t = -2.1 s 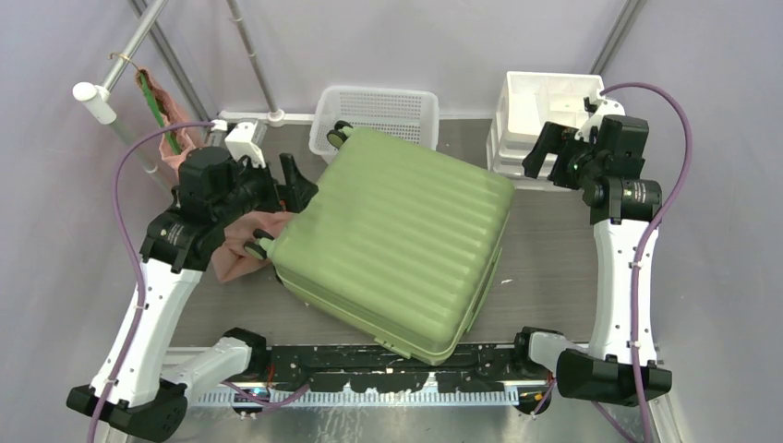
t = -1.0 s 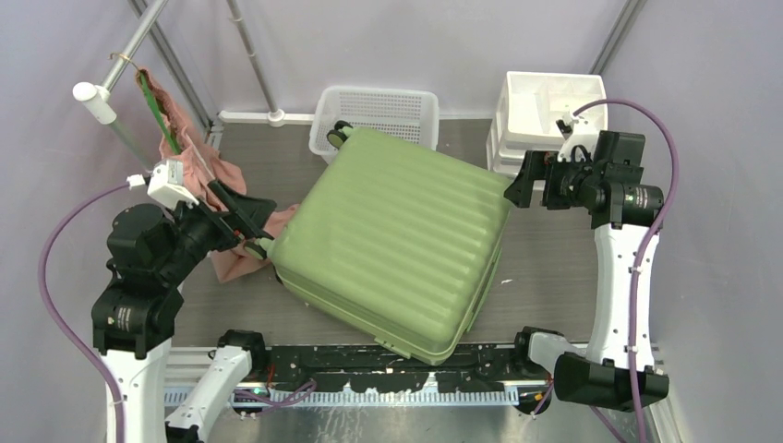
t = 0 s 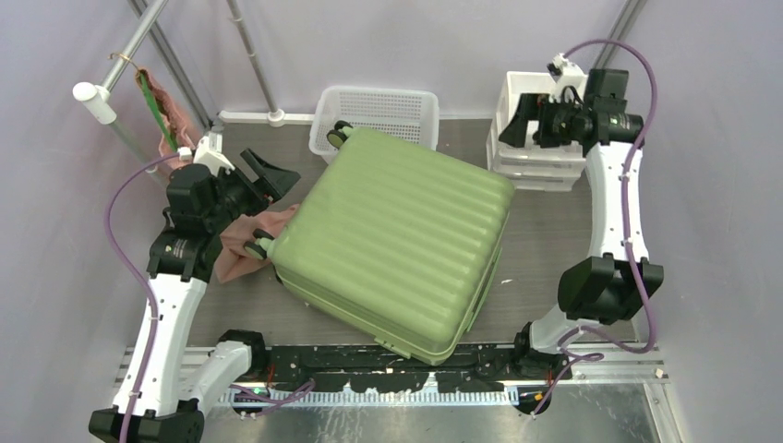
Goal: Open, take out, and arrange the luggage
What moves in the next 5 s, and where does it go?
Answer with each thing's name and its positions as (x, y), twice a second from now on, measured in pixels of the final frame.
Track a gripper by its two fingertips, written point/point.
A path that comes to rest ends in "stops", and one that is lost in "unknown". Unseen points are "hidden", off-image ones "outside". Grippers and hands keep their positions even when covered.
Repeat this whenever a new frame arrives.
white perforated basket: (374, 125) (374, 125) (374, 125) (374, 125) (374, 125) (374, 125) (374, 125) (374, 125) (366, 127) (315, 137) (293, 144)
white plastic drawer unit: (547, 130) (547, 130) (556, 124) (576, 127) stops
robot's left gripper: (276, 188)/(297, 174) (281, 190)/(300, 177) (282, 192)/(300, 178) (288, 188)/(306, 174) (293, 175)/(310, 162) (293, 128)/(316, 122) (302, 126)/(322, 123) (307, 140)/(324, 135) (311, 146)/(315, 145) (252, 164)/(257, 162) (229, 171)/(249, 160)
robot's right gripper: (500, 138)/(531, 136) (506, 117)/(528, 115) (524, 114)/(529, 114) (530, 123)/(564, 118) (481, 120)/(509, 116) (453, 134)/(476, 135) (453, 132)/(476, 132) (453, 133)/(476, 133) (453, 134)/(476, 134) stops

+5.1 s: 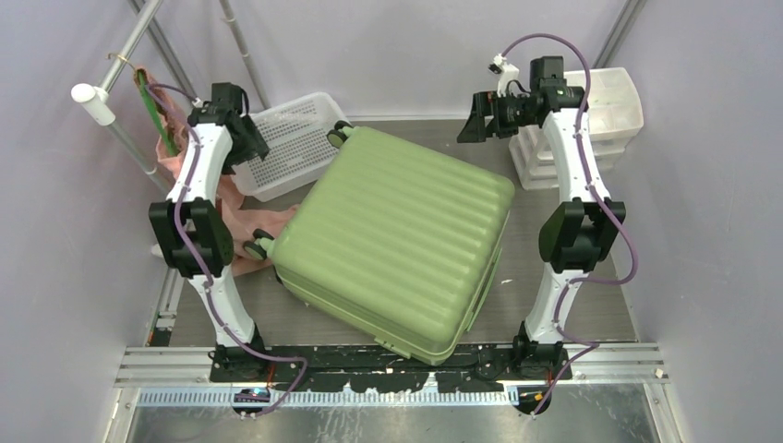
green hard-shell suitcase: (390, 241) (390, 241) (390, 241) (390, 241) (390, 241) (392, 240) (413, 233) (446, 218) (451, 212) stops
pink garment on green hanger: (213, 190) (213, 190) (212, 189) (210, 187) (208, 182) (206, 176) (204, 168) (209, 167) (212, 175) (212, 181) (213, 182)
robot's left gripper: (237, 172)/(262, 158) (293, 156)/(320, 145) (292, 169)/(314, 163) (292, 217)/(303, 213) (296, 280)/(304, 273) (303, 297)/(312, 284) (318, 290)/(328, 280) (355, 253)/(368, 245) (332, 243)/(350, 235) (343, 251)/(350, 250) (356, 252)/(357, 252)
robot's right gripper: (458, 140)/(480, 135) (474, 164)/(497, 157) (502, 215)/(532, 214) (522, 228)/(533, 236) (502, 249)/(512, 264) (483, 273)/(492, 283) (499, 273)/(504, 278) (528, 263)/(531, 268) (532, 246)/(545, 264) (567, 198)/(584, 212) (577, 185)/(588, 186)

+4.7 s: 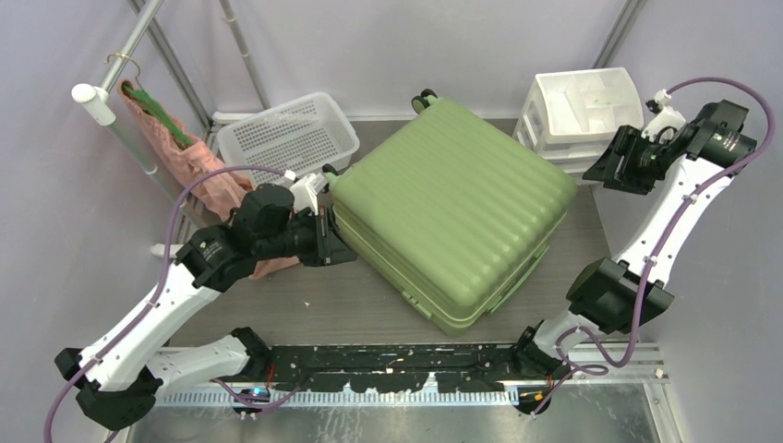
green hard-shell suitcase: (451, 212) (454, 212) (451, 210) (456, 205) (458, 200) (452, 199) (447, 197) (445, 197) (423, 199) (411, 195) (409, 184)
robot's left gripper: (354, 255)/(356, 255) (352, 251)/(354, 251) (347, 232)/(353, 233) (342, 215)/(349, 216) (349, 202)/(356, 201) (354, 178)/(361, 176) (351, 147)/(363, 143) (346, 172)/(351, 172) (365, 278)/(366, 280) (358, 262)/(361, 264) (353, 228)/(356, 229)
robot's right gripper: (585, 176)/(603, 184) (572, 190)/(579, 188) (541, 233)/(545, 229) (538, 188)/(571, 173) (536, 164)/(563, 175) (532, 198)/(561, 203) (514, 217)/(541, 217) (564, 213)/(576, 213) (510, 240)/(516, 237) (482, 236)/(492, 229) (481, 220)/(493, 212)

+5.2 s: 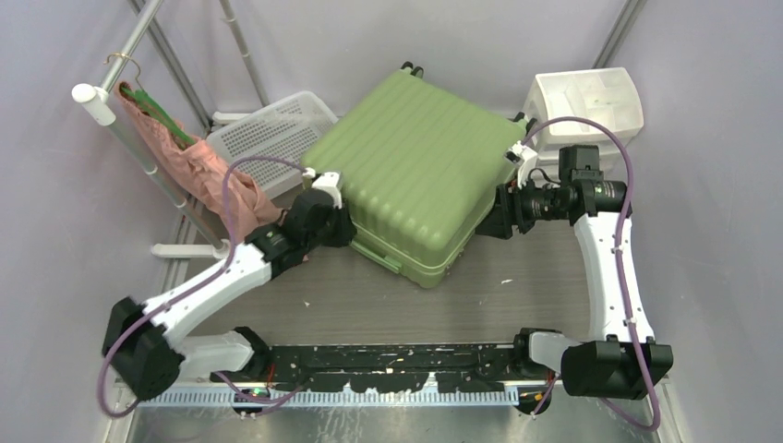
robot's left gripper: (350, 229)/(356, 230) (407, 306)/(417, 316) (412, 303)/(435, 323) (403, 298)/(423, 311) (388, 290)/(411, 302) (381, 277)/(396, 283) (393, 278)/(404, 282) (399, 270)/(410, 274) (408, 269)/(418, 274) stops
robot's right gripper: (476, 229)/(489, 221) (471, 260)/(483, 247) (464, 293)/(465, 271) (464, 292)/(460, 266) (460, 292)/(466, 268) (443, 275)/(453, 261) (444, 277)/(447, 271) (444, 280)/(446, 275) (441, 272)/(448, 264) stops

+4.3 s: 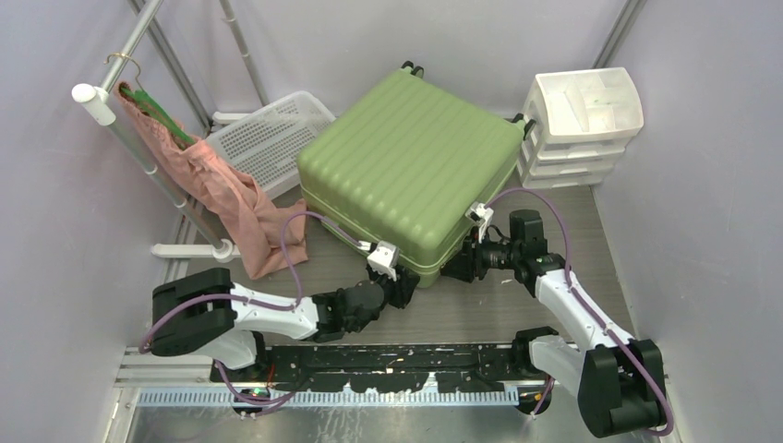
robot's right gripper: (440, 271)/(444, 265) (440, 278)/(442, 273) (440, 274)/(444, 263) (437, 269)/(442, 260) (436, 272)/(439, 265) (431, 284)/(433, 277) (442, 278)/(444, 269) (439, 272)/(445, 262) (435, 274)/(440, 265) (434, 275)/(437, 268) (424, 280)/(427, 273)

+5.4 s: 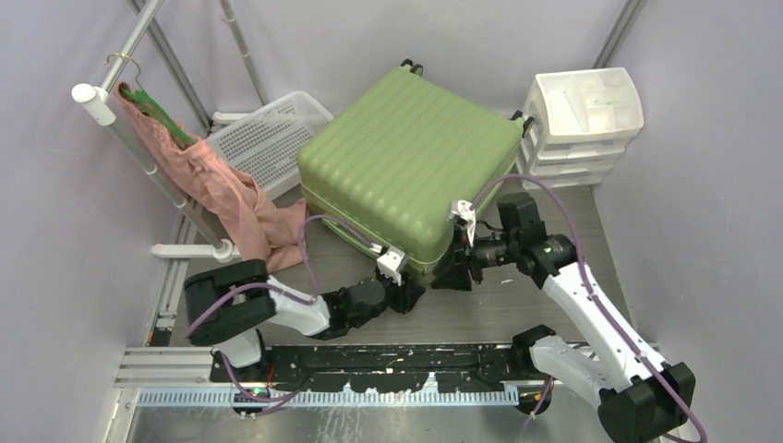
robot's left gripper: (416, 282)/(425, 288) (419, 284)/(441, 294) (405, 276)/(428, 283) (414, 269)/(428, 273) (418, 269)/(426, 271) (425, 271)/(428, 272) (429, 271)/(433, 273) stops
robot's right gripper: (431, 284)/(432, 272) (458, 267)/(464, 256) (464, 265)/(473, 254) stops

